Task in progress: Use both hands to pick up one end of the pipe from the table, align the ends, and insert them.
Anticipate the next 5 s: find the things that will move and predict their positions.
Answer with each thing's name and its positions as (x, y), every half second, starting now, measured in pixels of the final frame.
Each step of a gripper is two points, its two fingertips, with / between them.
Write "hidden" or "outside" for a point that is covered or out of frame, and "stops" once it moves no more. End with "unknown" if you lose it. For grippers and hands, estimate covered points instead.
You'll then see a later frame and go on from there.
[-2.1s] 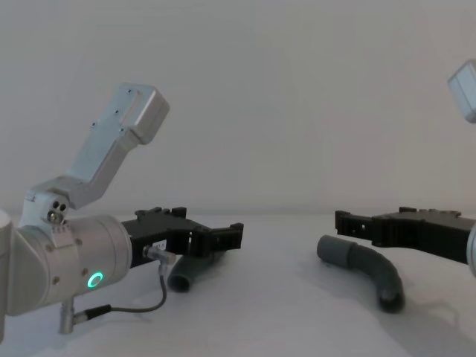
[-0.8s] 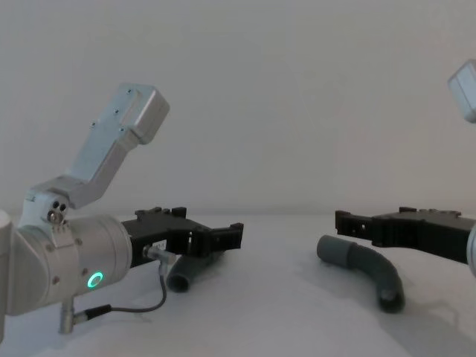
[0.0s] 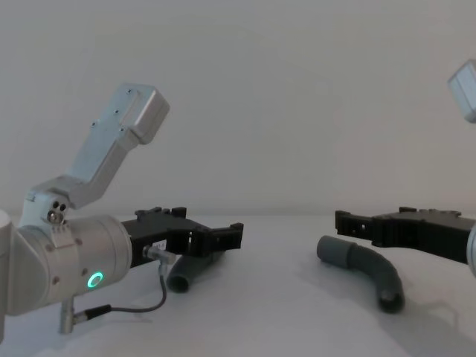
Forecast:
robot's left gripper: (184, 213)/(239, 231) (184, 213)/(239, 231) (187, 204)/(242, 221) (197, 174)/(253, 188) (200, 191)/(257, 199) (195, 203)/(252, 209) (191, 215)/(248, 222) (180, 237)/(235, 246) (168, 255)/(223, 268) (165, 257)/(219, 272) (172, 259)/(208, 269)
robot's right gripper: (337, 216)/(399, 209) (337, 216)/(399, 209) (334, 210)/(394, 203) (328, 204)/(382, 197) (344, 219)/(399, 209) (339, 218)/(394, 207) (330, 234)/(385, 220) (329, 246)/(383, 231) (329, 255)/(384, 240) (331, 264)/(385, 250) (341, 264)/(376, 255)

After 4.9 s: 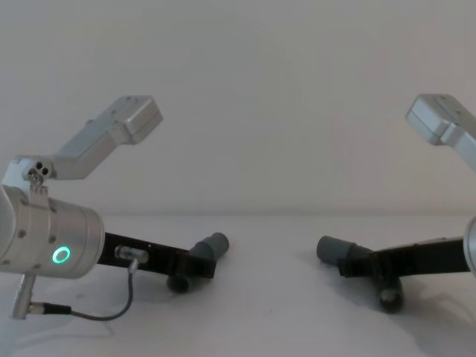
gray hose with white connector: (196, 260) (191, 260) (191, 260) (191, 260) (191, 260) (191, 258) (192, 244) (200, 209) (214, 178) (228, 157) (235, 148)
gray hose with wide socket: (367, 266) (368, 266) (368, 265) (368, 265) (368, 265) (373, 259) (391, 232) (410, 200) (420, 184) (423, 193) (429, 195)
robot's left gripper: (169, 258)/(211, 270) (180, 262)/(198, 267) (180, 261)/(197, 266) (180, 261)/(197, 266) (180, 261)/(198, 266) (181, 261)/(198, 267) (180, 244)/(195, 254) (188, 205)/(199, 221) (207, 165)/(213, 185) (224, 141)/(225, 163) (235, 128)/(232, 151)
robot's right gripper: (338, 264)/(379, 253) (352, 261)/(368, 257) (355, 261)/(366, 258) (356, 261)/(366, 258) (356, 262)/(366, 259) (360, 258)/(370, 255) (377, 226)/(387, 221) (396, 190)/(404, 182) (400, 180)/(407, 168) (409, 196)/(412, 182) (416, 202)/(419, 187)

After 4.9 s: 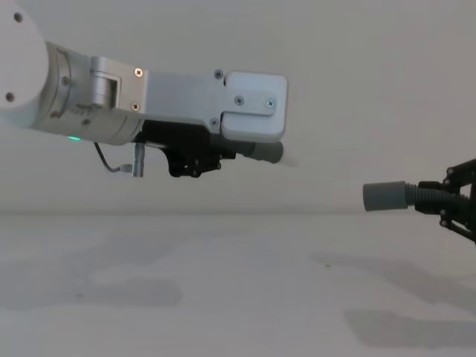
gray hose with white connector: (234, 149) (239, 144) (246, 133) (249, 125) (253, 133) (258, 147) (259, 155) stops
gray hose with wide socket: (431, 203) (424, 164) (417, 130) (425, 124) (430, 121) (431, 134) (430, 160) (422, 162) (416, 159) (413, 156) (411, 155)
robot's left gripper: (234, 129)/(231, 153) (239, 123)/(237, 147) (240, 115)/(244, 139) (238, 108)/(245, 132) (247, 118)/(251, 143) (257, 131)/(257, 157) (258, 137)/(257, 163) stops
robot's right gripper: (417, 204)/(419, 189) (408, 163)/(412, 149) (402, 131)/(408, 117) (411, 125)/(415, 111) (415, 121)/(419, 107) (417, 138)/(420, 124) (418, 166)/(419, 151) (410, 166)/(411, 151) (403, 165)/(403, 149) (402, 157)/(404, 142) (400, 161)/(401, 145)

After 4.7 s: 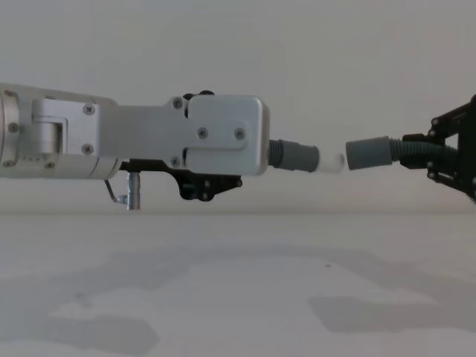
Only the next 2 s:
gray hose with wide socket: (413, 155) (410, 155) (406, 156) (404, 157) (401, 158)
robot's right gripper: (401, 159)/(402, 144) (398, 160)/(399, 145) (395, 163)/(396, 148) (391, 165)/(392, 150) (388, 163)/(390, 148)

